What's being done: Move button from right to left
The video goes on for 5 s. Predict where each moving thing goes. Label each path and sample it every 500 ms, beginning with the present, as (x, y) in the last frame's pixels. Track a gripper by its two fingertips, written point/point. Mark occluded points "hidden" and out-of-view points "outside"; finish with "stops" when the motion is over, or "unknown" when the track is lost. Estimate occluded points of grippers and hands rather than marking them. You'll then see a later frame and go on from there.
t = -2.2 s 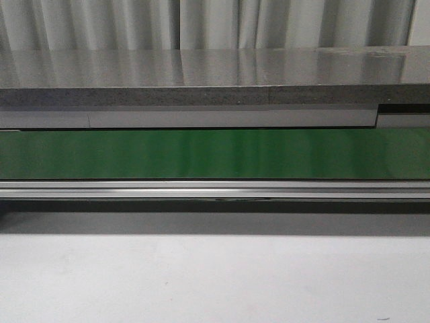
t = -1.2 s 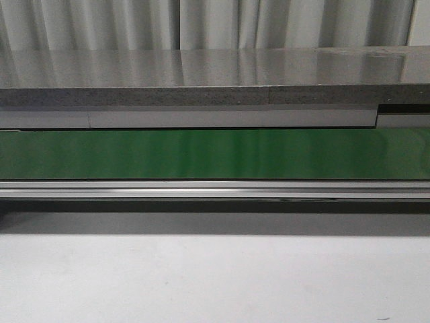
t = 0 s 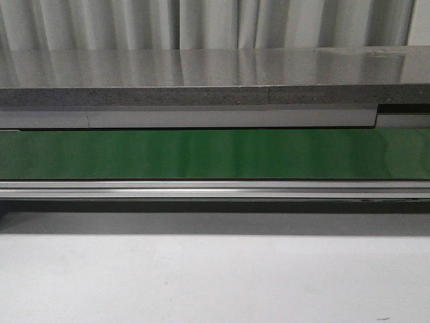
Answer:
yellow push button with black body: hidden hidden hidden hidden (426, 135) (408, 141) (381, 142) (351, 142) (318, 142) (286, 142) (256, 142)

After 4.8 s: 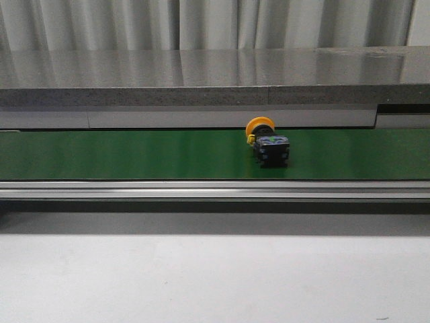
yellow push button with black body: (268, 142) (237, 142) (207, 142) (177, 143) (147, 143) (117, 143) (87, 143) (58, 143) hidden hidden hidden
black gripper: outside outside outside outside outside (2, 68)/(28, 64) (11, 111)/(57, 106) (19, 155)/(87, 149) outside outside outside

